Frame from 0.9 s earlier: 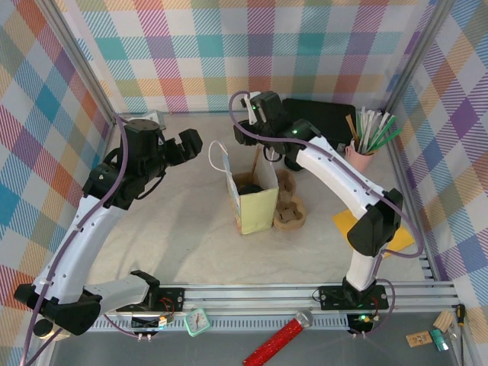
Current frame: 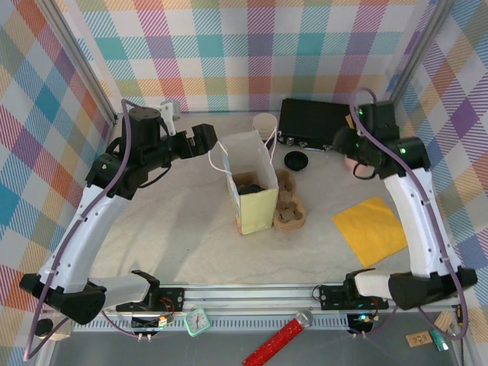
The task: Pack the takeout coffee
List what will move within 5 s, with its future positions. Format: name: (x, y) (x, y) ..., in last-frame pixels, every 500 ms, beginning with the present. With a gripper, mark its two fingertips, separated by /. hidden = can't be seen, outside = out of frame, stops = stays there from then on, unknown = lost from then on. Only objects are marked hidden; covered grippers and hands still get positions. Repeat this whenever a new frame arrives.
yellow napkin: (372, 230) (372, 230) (372, 230) (369, 220) (365, 209) (350, 167) (298, 120) (244, 145) (246, 167) (249, 174) (251, 175)
robot's left gripper: (185, 139)/(212, 132) (204, 136)/(230, 135) (205, 136)/(231, 135) (204, 137)/(230, 135) (202, 138)/(229, 136) (198, 140)/(226, 137) (184, 145)/(212, 137) (178, 146)/(207, 138) (177, 148)/(206, 139) (170, 148)/(199, 139) (157, 151)/(186, 139)
robot's right gripper: (340, 141)/(358, 147) (354, 206)/(375, 227) (355, 213)/(371, 236) (351, 216)/(365, 237) (350, 223)/(352, 225) (358, 169)/(358, 170) (291, 125)/(291, 125) (243, 157)/(244, 157) (245, 178)/(246, 178) (240, 183)/(254, 172) (269, 145)/(298, 139)

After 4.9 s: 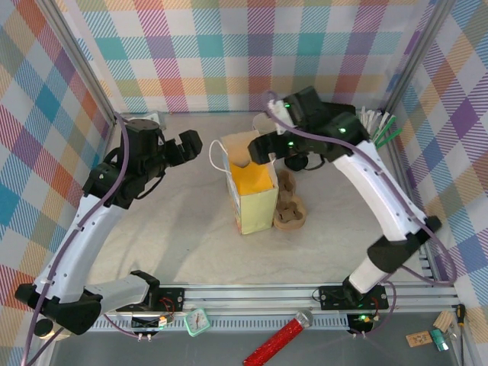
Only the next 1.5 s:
robot's left gripper: (165, 149)/(193, 138) (132, 178)/(161, 166) (145, 190)/(171, 184) (153, 185)/(178, 182)
robot's right gripper: (255, 151)/(282, 141) (326, 168)/(355, 173) (325, 181)/(352, 183) (326, 179)/(351, 181)

